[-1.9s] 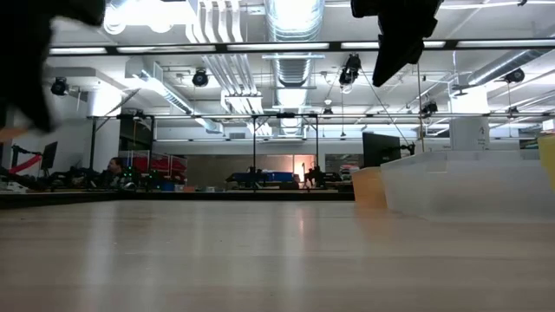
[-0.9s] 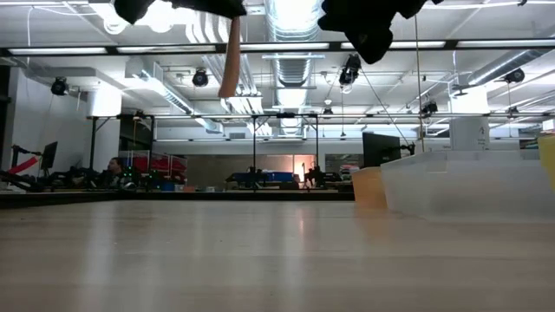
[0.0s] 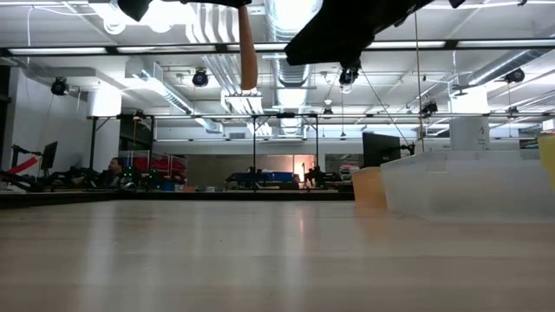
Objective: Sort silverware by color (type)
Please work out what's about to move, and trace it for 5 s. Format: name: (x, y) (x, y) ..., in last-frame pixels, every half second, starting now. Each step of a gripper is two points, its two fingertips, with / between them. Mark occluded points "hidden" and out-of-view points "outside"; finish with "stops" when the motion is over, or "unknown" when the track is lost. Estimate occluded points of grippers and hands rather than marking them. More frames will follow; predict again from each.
wooden-handled utensil: (246, 42) (251, 43) (259, 39) (268, 35) (277, 31) (364, 27) hidden hidden hidden hidden hidden
robot's left gripper: (244, 2)/(244, 1) (244, 5)/(244, 5) outside outside outside outside outside outside outside outside outside
robot's right gripper: (288, 44)/(290, 53) (270, 6)/(275, 27) (267, 22)/(274, 40) (267, 33)/(272, 43) (269, 37)/(270, 39) (365, 56)/(365, 57) outside outside outside outside outside

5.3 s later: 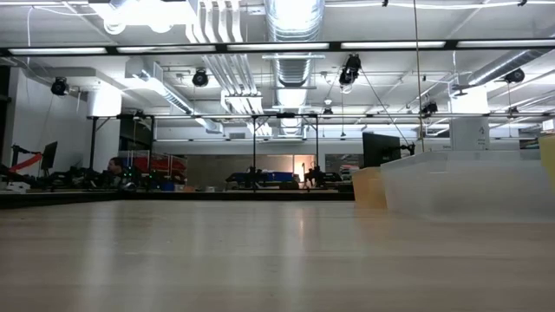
silver metal fork: hidden hidden hidden hidden hidden hidden hidden hidden hidden (102, 194) (199, 100)
teal fork: hidden hidden hidden hidden hidden (26, 245) (27, 244) (31, 240) (36, 236) stops
robot's left gripper: outside outside outside outside outside outside outside outside outside outside (162, 99)/(162, 99)

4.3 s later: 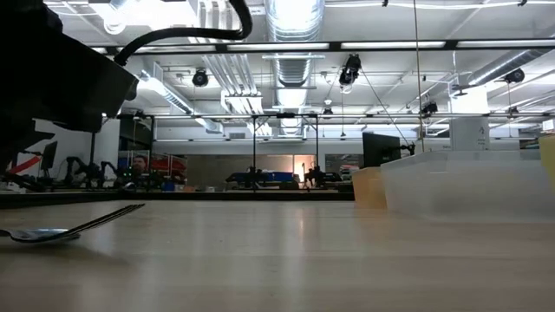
silver metal fork: (62, 231) (160, 137) (258, 43) (339, 22) (345, 29) (347, 34) (354, 40) (398, 55) (438, 91) (436, 133) (429, 153)
robot's left gripper: outside (42, 156)/(42, 156) outside outside outside outside outside outside outside outside outside
robot's right gripper: outside outside outside outside outside outside outside outside (417, 67)/(418, 67) (411, 124)/(411, 124) (409, 134)/(410, 133)

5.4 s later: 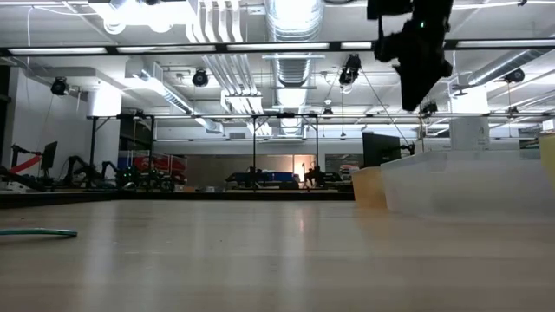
teal fork: (36, 232) (36, 232) (36, 232) (36, 232) (23, 224) hidden hidden hidden hidden hidden hidden
robot's left gripper: (167, 1)/outside outside outside outside outside outside outside outside outside outside outside
robot's right gripper: (408, 114)/(412, 114) (400, 33)/(398, 42) outside outside outside outside outside outside outside outside outside

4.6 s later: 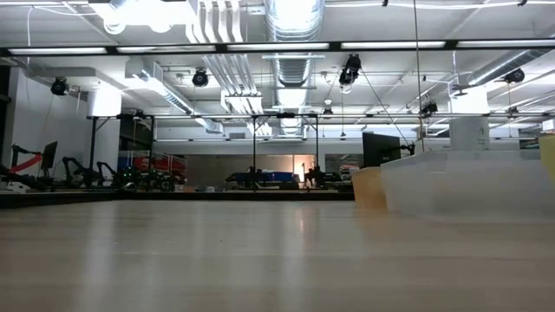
robot's right gripper: outside outside outside outside (456, 69)/(456, 69) (492, 120)/(491, 119) (456, 53)/(450, 58) (421, 38)/(420, 47) (401, 77)/(401, 85) (394, 119)/(397, 126) (405, 149)/(409, 154)

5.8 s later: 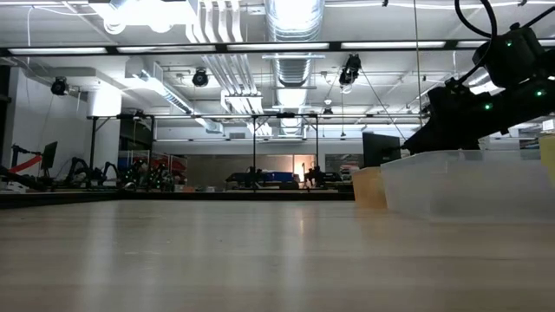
robot's left gripper: outside outside (318, 37)/(330, 37) (224, 76)/(231, 73) (156, 97)/(162, 92) (141, 102)/(145, 99) (141, 103)/(144, 102) (142, 108)/(146, 107) stops

